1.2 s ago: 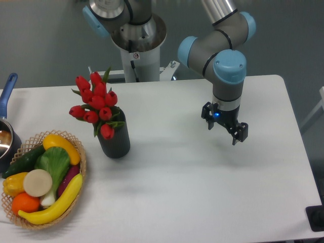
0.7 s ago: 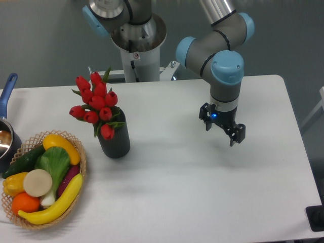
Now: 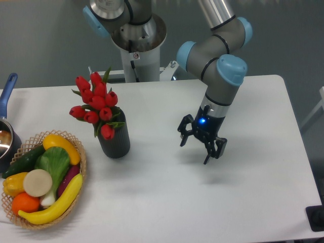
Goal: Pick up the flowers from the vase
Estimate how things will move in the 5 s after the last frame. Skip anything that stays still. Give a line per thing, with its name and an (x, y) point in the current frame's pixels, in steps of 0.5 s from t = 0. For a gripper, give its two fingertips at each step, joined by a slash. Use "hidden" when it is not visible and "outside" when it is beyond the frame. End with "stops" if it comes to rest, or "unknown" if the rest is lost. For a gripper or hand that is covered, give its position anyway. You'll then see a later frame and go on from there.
red tulip bouquet: (99, 108) (99, 108) (99, 108) (99, 108) (98, 108) (98, 108) (98, 107) (100, 108) (101, 104) (104, 94) (110, 82)
gripper: (205, 161)/(183, 145) (191, 165)/(167, 146) (177, 146)/(152, 127) (148, 121)/(124, 102) (134, 115)/(112, 97) (116, 124)/(97, 102) (110, 123)/(96, 107) (102, 117)/(100, 115) (102, 113)/(100, 111) (103, 105)/(100, 103) (107, 95)/(104, 91)

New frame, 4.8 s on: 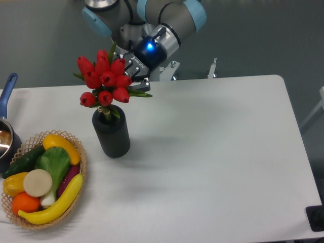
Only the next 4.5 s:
red tulip bouquet: (107, 86) (115, 75) (125, 68) (131, 63) (148, 60) (177, 62) (202, 80) (216, 100) (217, 124) (222, 161)
gripper: (106, 97)/(102, 94) (112, 90)/(109, 87) (118, 84)/(114, 80) (121, 80)/(117, 76) (138, 78)/(134, 75) (169, 79)/(164, 76) (197, 95)/(191, 93) (217, 107)/(211, 106) (222, 122)/(217, 121) (227, 158)/(222, 156)

